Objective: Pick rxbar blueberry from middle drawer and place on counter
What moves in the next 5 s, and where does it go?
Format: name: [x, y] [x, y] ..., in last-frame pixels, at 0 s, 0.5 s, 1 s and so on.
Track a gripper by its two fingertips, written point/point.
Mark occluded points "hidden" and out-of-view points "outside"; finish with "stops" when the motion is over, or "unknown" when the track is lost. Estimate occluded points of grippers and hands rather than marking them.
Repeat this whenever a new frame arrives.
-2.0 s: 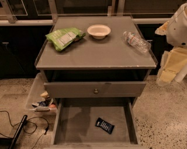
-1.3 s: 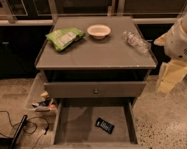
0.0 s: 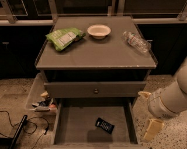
robot gripper with yellow fingers: [138, 93]/[144, 141] [130, 97]/[132, 139] [124, 100]/[122, 136] [122, 104]/[119, 139] [118, 107]/[114, 139] [114, 109]/[108, 139] [109, 111]/[102, 139] [108, 113]/[101, 138] [107, 114]/[100, 138] [105, 116]/[100, 135] [103, 117]/[100, 129]

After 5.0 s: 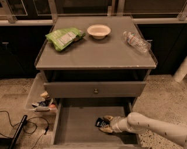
dark blue rxbar blueberry: [105, 125] [105, 124] [105, 124] [106, 122] [108, 117] [113, 110] [120, 102] [121, 99] [121, 96] [117, 88] [113, 80]
robot gripper with yellow fingers: [103, 117]/[100, 129] [104, 118]/[101, 126] [104, 118]/[101, 126] [104, 116]/[101, 125] [105, 112]/[103, 120] [110, 105]/[108, 114] [116, 95]/[115, 106] [117, 92]/[116, 103] [117, 89]/[115, 100] [111, 80]/[111, 94] [106, 71]/[107, 87]

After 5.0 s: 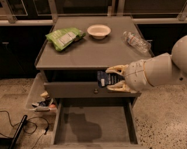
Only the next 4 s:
dark blue rxbar blueberry: [113, 80] [111, 70] [106, 55] [109, 45] [114, 41] [113, 46] [110, 51] [110, 52] [110, 56]
robot gripper with yellow fingers: [106, 71]/[107, 87] [104, 61]/[105, 76] [99, 47]/[101, 61] [103, 38]/[104, 50] [108, 33]/[108, 45] [108, 39]/[107, 49] [105, 44]/[105, 54] [105, 45]/[104, 56] [105, 47]/[105, 61]

